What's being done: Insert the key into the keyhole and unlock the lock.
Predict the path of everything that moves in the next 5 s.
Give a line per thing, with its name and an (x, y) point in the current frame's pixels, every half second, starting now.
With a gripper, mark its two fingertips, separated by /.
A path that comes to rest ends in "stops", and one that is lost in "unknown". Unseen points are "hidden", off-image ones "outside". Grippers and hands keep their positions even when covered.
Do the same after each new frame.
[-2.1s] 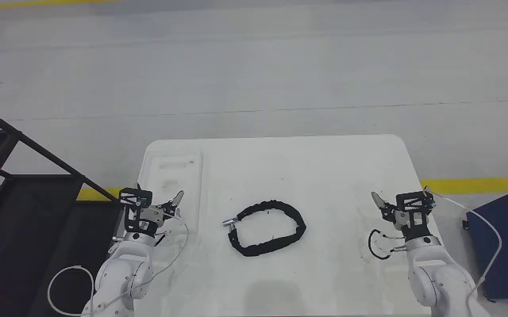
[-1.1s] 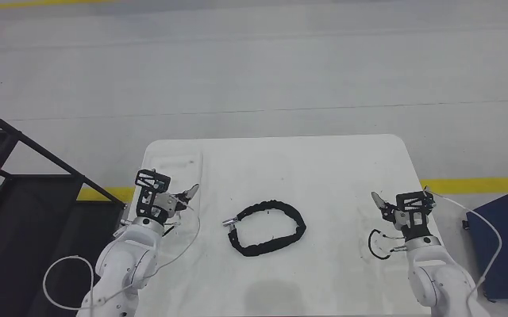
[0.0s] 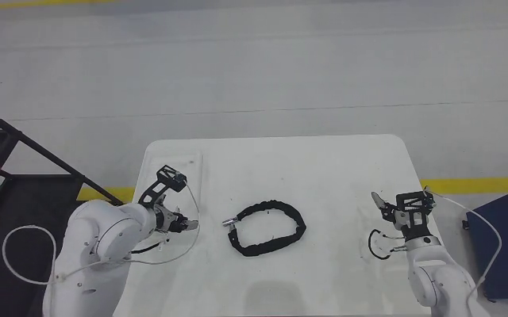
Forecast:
small silver key: (179, 214) (179, 214) (179, 214) hidden hidden hidden hidden (177, 215) (175, 217) (175, 217) (170, 235)
translucent plastic lid: (169, 192) (169, 192) (169, 192) (169, 192) (169, 192) (169, 192) (169, 192) (168, 193) (168, 194) (169, 196) (166, 208)
left gripper: (172, 207)/(198, 224) (179, 223)/(201, 234) (178, 222)/(198, 231) (175, 218)/(194, 227) (172, 215)/(190, 222) (171, 212)/(188, 218) (171, 212)/(186, 216) (173, 214)/(179, 217) (173, 216)/(177, 218) (172, 216)/(175, 217) (167, 232)/(171, 235)

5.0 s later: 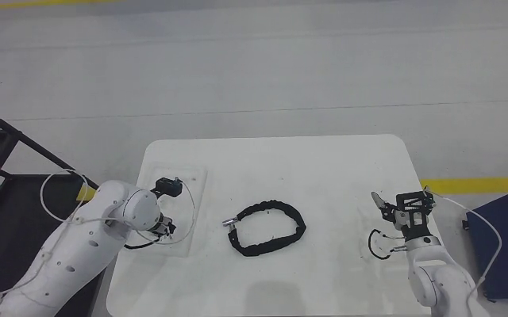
small silver key: (170, 235) (174, 206) (184, 215) (192, 219) (190, 203) (173, 200) stops
left gripper: (167, 232)/(171, 235) (170, 202)/(172, 204) (179, 214)/(181, 212) (186, 220)/(188, 216) (184, 204)/(186, 201) (167, 201)/(168, 198) stops
right gripper: (372, 192)/(427, 186) (372, 192)/(427, 186) (372, 192)/(427, 186) (372, 192)/(427, 186) (372, 192)/(427, 186) (337, 179)/(387, 158) (295, 199)/(324, 164) (286, 208)/(310, 171) (271, 216)/(285, 173) (254, 225)/(250, 180) (248, 226)/(238, 190)

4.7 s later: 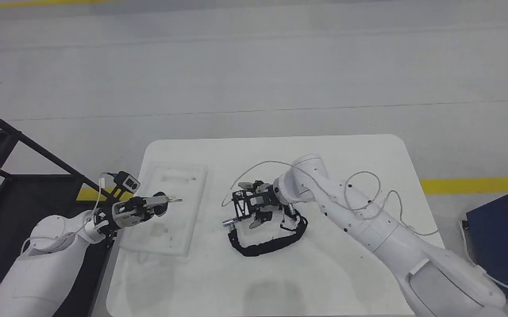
small silver key: (173, 200) (173, 200) (173, 200) (173, 200) (173, 200) (173, 200) (173, 200) (173, 200) (173, 200) (173, 200) (193, 206)
black sleeved chain lock: (266, 228) (266, 228) (266, 228) (266, 228) (265, 226) (265, 223) (264, 217) (261, 224) (257, 237) (254, 237) (253, 234)
left gripper: (167, 201)/(168, 198) (167, 201)/(168, 198) (167, 201)/(168, 198) (167, 201)/(168, 198) (167, 201)/(168, 198) (167, 201)/(168, 198) (167, 201)/(168, 198) (167, 201)/(168, 198) (167, 201)/(168, 198) (167, 201)/(168, 198) (186, 207)/(188, 204)
right gripper: (249, 227)/(239, 184) (246, 225)/(238, 194) (244, 222)/(237, 204) (240, 220)/(237, 214) (239, 216)/(236, 210) (237, 208)/(235, 203) (244, 194)/(243, 190) (257, 200)/(257, 196) (260, 213)/(261, 209) (257, 213)/(259, 208) (256, 209)/(258, 204)

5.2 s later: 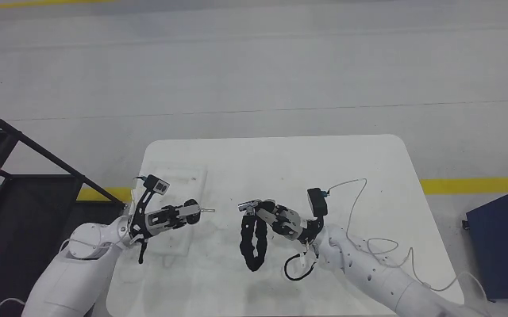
small silver key: (206, 210) (212, 215) (215, 214) (220, 215) (230, 216) (227, 209) (224, 205) (225, 208) (225, 212) (228, 210) (229, 209)
left gripper: (199, 211)/(201, 208) (206, 216)/(207, 213) (209, 215)/(210, 213) (213, 216)/(214, 214) (223, 217)/(224, 215) (221, 211)/(221, 209) (217, 208)/(217, 205) (218, 210)/(219, 208) (218, 213)/(219, 211) (221, 212)/(222, 209) (223, 211)/(223, 208)

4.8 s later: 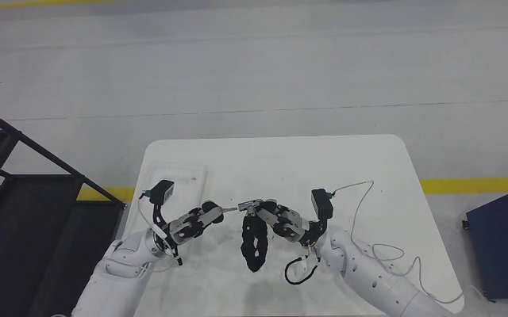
small silver key: (229, 209) (231, 209) (232, 211) (232, 211) (230, 210) (226, 214) (224, 223) (214, 217) (214, 213) (222, 217) (223, 216)
black sleeved chain lock: (254, 234) (255, 234) (257, 234) (259, 233) (254, 235) (249, 240) (246, 247) (248, 247) stops
left gripper: (221, 211)/(222, 208) (224, 211)/(225, 208) (225, 212)/(226, 210) (226, 214)/(227, 211) (224, 213)/(224, 210) (223, 216)/(224, 213) (223, 224)/(224, 221) (215, 218)/(217, 215) (216, 214)/(216, 211) (223, 217)/(224, 215) (224, 217)/(226, 214)
right gripper: (256, 209)/(259, 204) (257, 209)/(259, 204) (257, 209)/(260, 204) (258, 209)/(260, 204) (253, 212)/(255, 208) (245, 223)/(247, 217) (243, 232)/(244, 226) (247, 230)/(249, 223) (250, 224)/(252, 218) stops

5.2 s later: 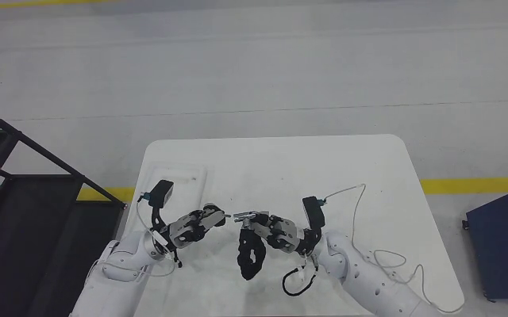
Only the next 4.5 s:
small silver key: (222, 215) (220, 213) (225, 209) (225, 206) (224, 201) (226, 199) (229, 202) (231, 201) (228, 199) (227, 196)
black sleeved chain lock: (251, 243) (253, 239) (252, 229) stops
left gripper: (224, 216)/(225, 212) (221, 213)/(222, 211) (227, 210)/(228, 208) (227, 207)/(227, 204) (225, 202)/(226, 199) (228, 200)/(229, 197) (231, 203)/(232, 201) (232, 202)/(233, 200) (229, 200)/(230, 198) (228, 197)/(229, 194)
right gripper: (250, 223)/(252, 217) (252, 216)/(255, 211) (253, 205)/(256, 200) stops

